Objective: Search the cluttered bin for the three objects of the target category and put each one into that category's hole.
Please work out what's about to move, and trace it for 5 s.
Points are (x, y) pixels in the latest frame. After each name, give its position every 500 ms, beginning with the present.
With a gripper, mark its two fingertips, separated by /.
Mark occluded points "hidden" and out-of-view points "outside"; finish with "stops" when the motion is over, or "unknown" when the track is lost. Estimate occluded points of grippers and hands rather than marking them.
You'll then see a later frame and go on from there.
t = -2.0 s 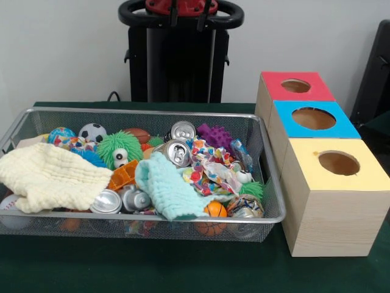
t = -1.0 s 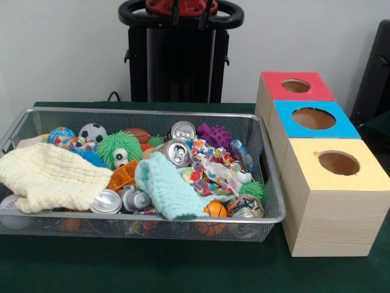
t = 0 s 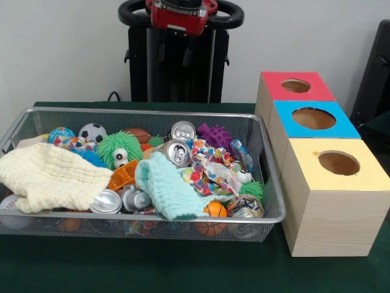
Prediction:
gripper: (180, 65)/(160, 61) (175, 78)/(155, 75) (165, 86)/(146, 83) (169, 83)/(151, 80) (182, 79)/(164, 76) (188, 79)/(170, 76) (189, 80)/(171, 77) (190, 79)/(172, 77) (183, 78)/(165, 75) (177, 77)/(160, 73) (174, 72)/(156, 69)

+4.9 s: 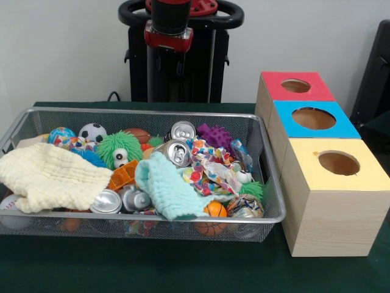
gripper: (175, 73)/(158, 70) (164, 71)/(147, 68) (156, 68)/(140, 65) (148, 65)/(131, 62) (147, 65)/(130, 61) (156, 67)/(140, 64) (163, 69)/(147, 67) (168, 70)/(152, 68) (171, 73)/(156, 71) stops

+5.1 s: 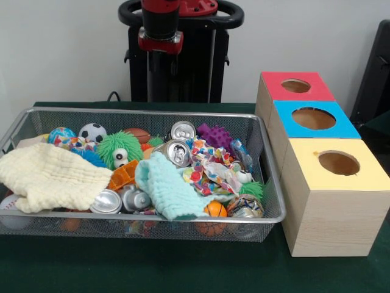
gripper: (170, 73)/(154, 71) (171, 73)/(155, 71) (176, 73)/(160, 72) (181, 74)/(165, 72) (185, 75)/(169, 73) (191, 76)/(175, 75) (197, 78)/(180, 77) (204, 81)/(188, 79) (212, 83)/(197, 81) (218, 84)/(202, 83) (222, 86)/(206, 85)

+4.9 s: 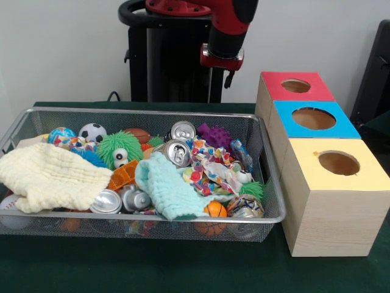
gripper: (221, 86)/(206, 84) (225, 88)/(209, 86) (232, 91)/(217, 90) (235, 97)/(219, 95) (237, 108)/(221, 106) (237, 114)/(221, 113) (236, 115)/(220, 113) (235, 115)/(220, 114) (232, 117)/(216, 115) (231, 117)/(215, 115) (234, 115)/(218, 113)

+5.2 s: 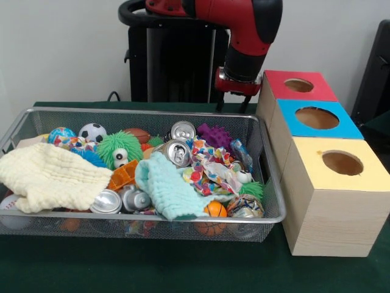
gripper: (236, 114)/(219, 112) (234, 112)/(217, 110) (234, 112)/(217, 110) (233, 112)/(216, 110) (229, 113)/(212, 110) (228, 113)/(211, 110) stops

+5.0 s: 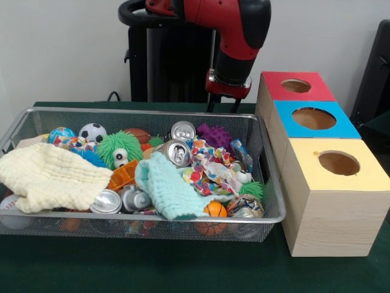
gripper: (226, 115)/(210, 112) (224, 116)/(208, 114) (224, 116)/(208, 114) (224, 116)/(208, 114) (225, 116)/(209, 113) (225, 116)/(209, 113) (226, 116)/(210, 112) (226, 116)/(210, 110) (226, 115)/(210, 109) (224, 105)/(210, 99) (216, 97)/(202, 92)

